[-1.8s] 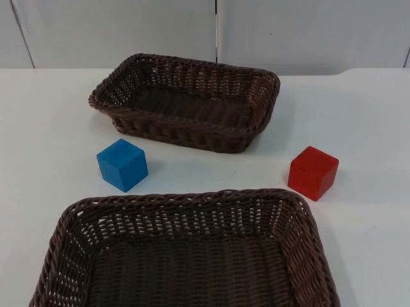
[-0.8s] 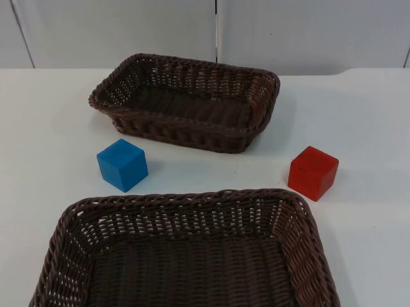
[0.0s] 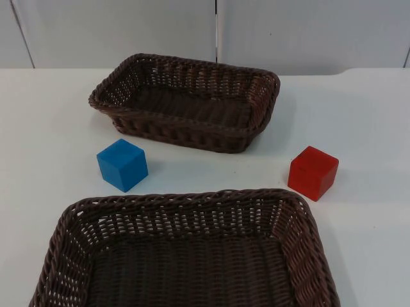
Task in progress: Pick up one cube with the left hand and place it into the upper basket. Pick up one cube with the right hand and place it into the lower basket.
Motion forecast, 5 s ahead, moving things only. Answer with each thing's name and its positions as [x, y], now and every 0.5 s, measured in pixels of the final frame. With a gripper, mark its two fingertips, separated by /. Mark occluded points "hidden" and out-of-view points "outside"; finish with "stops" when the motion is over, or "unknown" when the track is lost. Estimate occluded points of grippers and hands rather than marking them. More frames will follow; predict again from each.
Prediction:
blue cube: [122, 165] [122, 165] [122, 165] [122, 165] [122, 165] [122, 165] [122, 165] [122, 165] [122, 165] [123, 165] [119, 153]
robot's left gripper: outside outside outside outside outside [71, 70]/[132, 76] [96, 109]/[148, 119] [100, 127]/[147, 142] [105, 163]/[147, 179] [105, 157]/[147, 174] [111, 166]/[134, 176]

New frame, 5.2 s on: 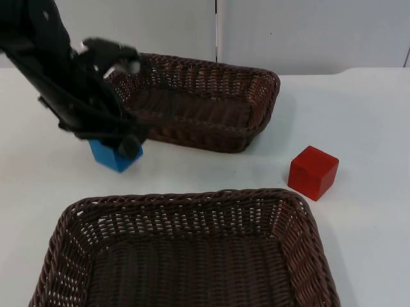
blue cube: [116, 145] [107, 65] [107, 61] [109, 61] [120, 56] [156, 59] [163, 81] [171, 96] [176, 98] stops
robot's left gripper: [108, 146]/[132, 156] [98, 62]/[127, 71] [99, 56]/[128, 63] [101, 56]/[130, 63] [113, 50]/[141, 56] [151, 56]/[176, 59] [159, 89]/[182, 92] [161, 90]/[183, 93] [158, 89]/[186, 93] [159, 52]/[188, 54] outside

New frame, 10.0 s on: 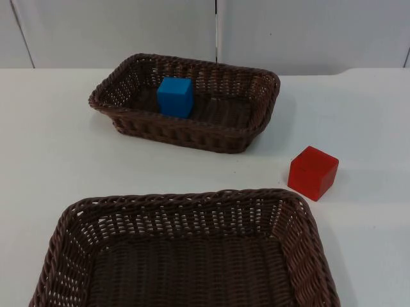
red cube: [313, 173] [313, 173] [313, 173] [313, 173] [313, 173] [313, 173] [313, 173] [313, 173] [318, 176] [336, 109] [336, 84]
robot's right gripper: outside outside outside outside [364, 164]/[409, 138] [318, 156]/[353, 132] [304, 183]/[332, 156] [295, 191]/[322, 163] [304, 186]/[318, 171] [322, 124]/[339, 109] [323, 90]/[341, 77]

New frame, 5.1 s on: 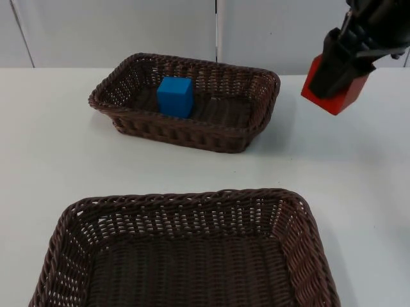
red cube: [336, 81] [293, 106] [251, 132] [209, 158] [201, 191] [193, 225] [185, 259] [178, 264] stops
robot's right gripper: [320, 91]/[339, 79] [262, 117]/[279, 100] [198, 167]/[214, 141] [195, 169]/[211, 143] [188, 194]/[204, 169] [166, 253]/[183, 227] [167, 273]/[184, 247] [166, 278]/[186, 245] [166, 237]/[188, 204] [159, 110]/[189, 81] [157, 62]/[191, 36]

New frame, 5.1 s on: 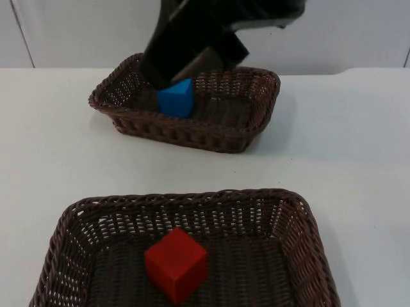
robot's right gripper: [162, 71]/[196, 44] [232, 99]/[266, 66] [345, 22]/outside outside outside outside outside outside outside stops

